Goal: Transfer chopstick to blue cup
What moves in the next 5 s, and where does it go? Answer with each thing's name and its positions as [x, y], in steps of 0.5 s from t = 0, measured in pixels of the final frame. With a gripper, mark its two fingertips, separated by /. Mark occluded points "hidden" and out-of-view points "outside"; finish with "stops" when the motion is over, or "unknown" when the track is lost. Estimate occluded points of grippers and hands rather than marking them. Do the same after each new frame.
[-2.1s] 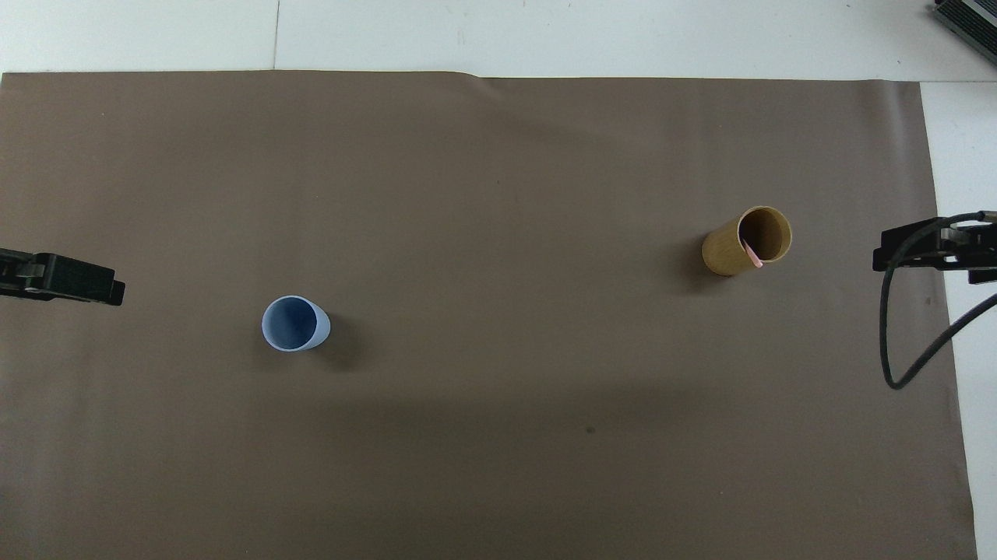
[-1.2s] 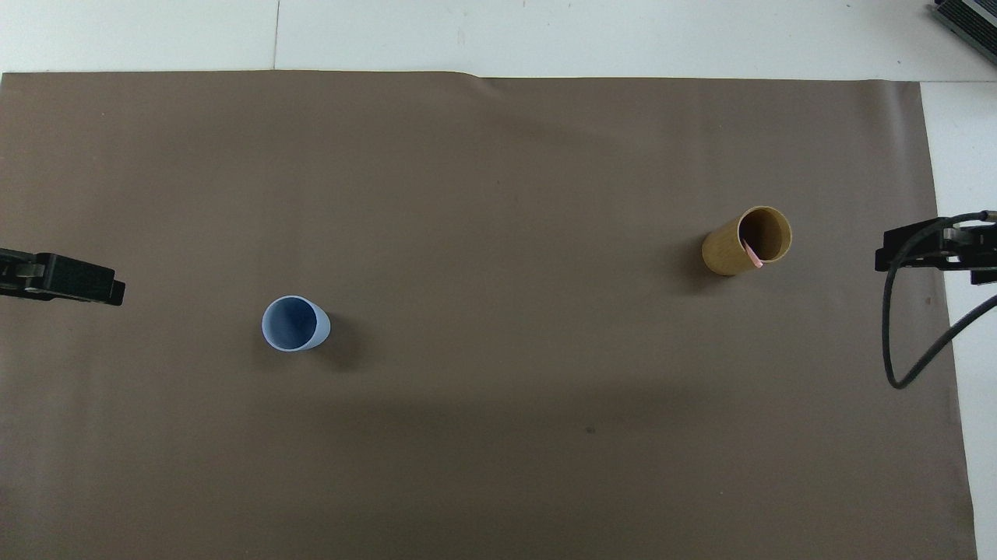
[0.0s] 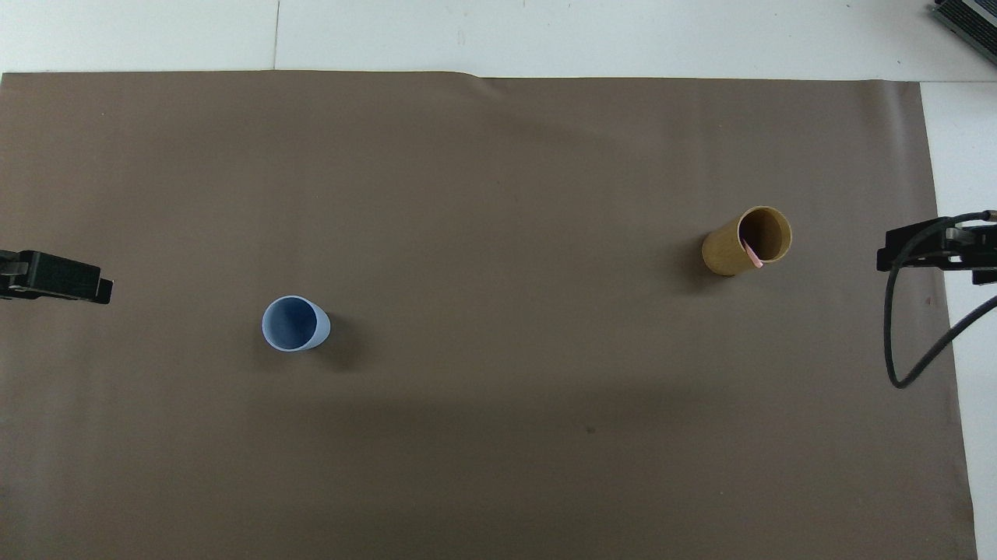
blue cup: [296, 324] [296, 324] [296, 324] [296, 324] [296, 324] [296, 324] [296, 324] [296, 324] [294, 305] [354, 283] [470, 275]
robot's left gripper: [98, 290]/[6, 287] [108, 297]/[19, 295] [159, 293]/[80, 298] [159, 288]/[80, 294] [170, 291]/[94, 297] [215, 294]/[146, 305] [281, 316]/[220, 325] [283, 324]/[246, 330] [256, 308]/[253, 309] [320, 288]/[317, 288] [452, 285]/[449, 286]

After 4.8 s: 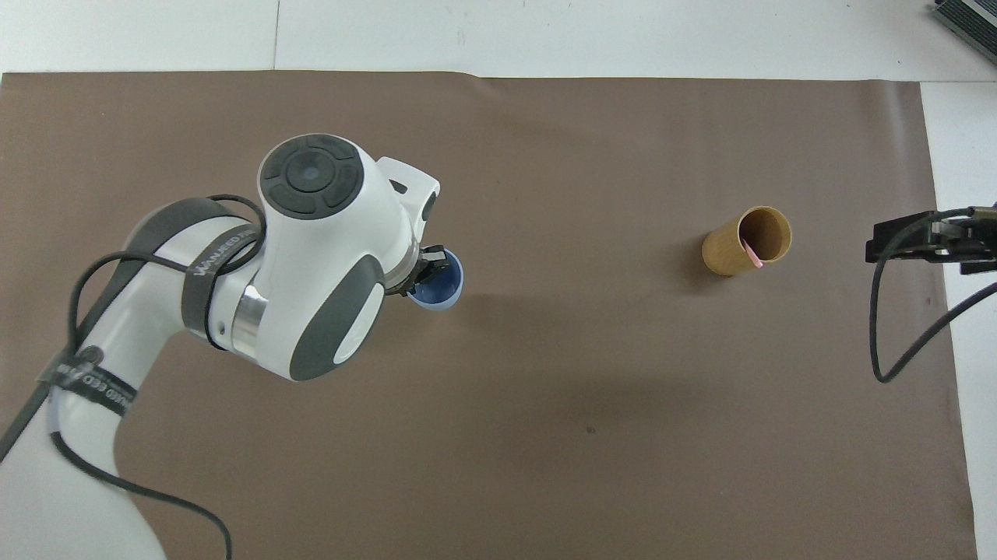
blue cup: [435, 278] [509, 274] [521, 290] stops
pink chopstick: [748, 250] [748, 250] [748, 250] [748, 250] [748, 250] [747, 250] [743, 250] [739, 242] [762, 227] [755, 249] [692, 268]
tan bamboo holder: [746, 241] [746, 241] [746, 241] [746, 241] [746, 241] [745, 241] [740, 238] [711, 226] [720, 214] stops
robot's left gripper: [407, 284]/[404, 285] [481, 278]/[478, 279] [494, 293]/[492, 294] [509, 283]/[473, 294] [433, 236]/[370, 258] [273, 225]/[199, 237] [154, 249]/[76, 249] [79, 282]/outside [81, 289]/outside [83, 301]/outside [71, 301]/outside
robot's right gripper: [963, 263]/[873, 252] [962, 264]/[873, 252] [961, 262]/[872, 250] [951, 254]/[865, 242] [859, 239]/[787, 232] [806, 261]/[739, 254] [780, 265]/[752, 262] [758, 264]/[753, 263] [783, 247]/[777, 246] [796, 269]/[790, 267] [720, 283]/[715, 279]

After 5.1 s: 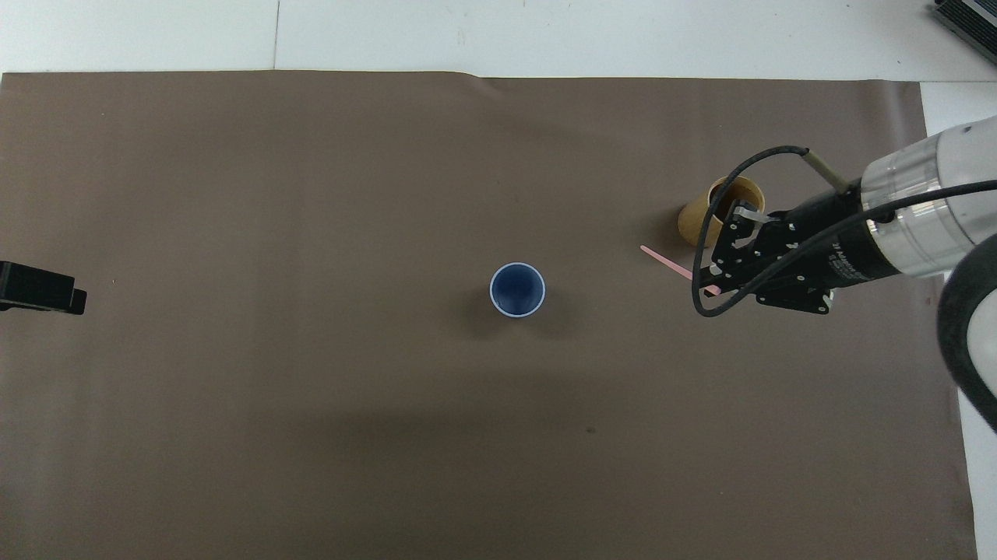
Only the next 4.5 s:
pink chopstick: [681, 271] [588, 280] [527, 302] [528, 298] [524, 310] [514, 319] stops
robot's right gripper: [707, 285]/[701, 281] [603, 289]/[599, 282] [537, 316]/[533, 310] [536, 306]/[532, 300] [536, 329]/[519, 305] [568, 318]/[524, 259] [671, 277]/[608, 239] [794, 267]/[720, 245] [890, 286]/[802, 269] [912, 282]/[825, 271]

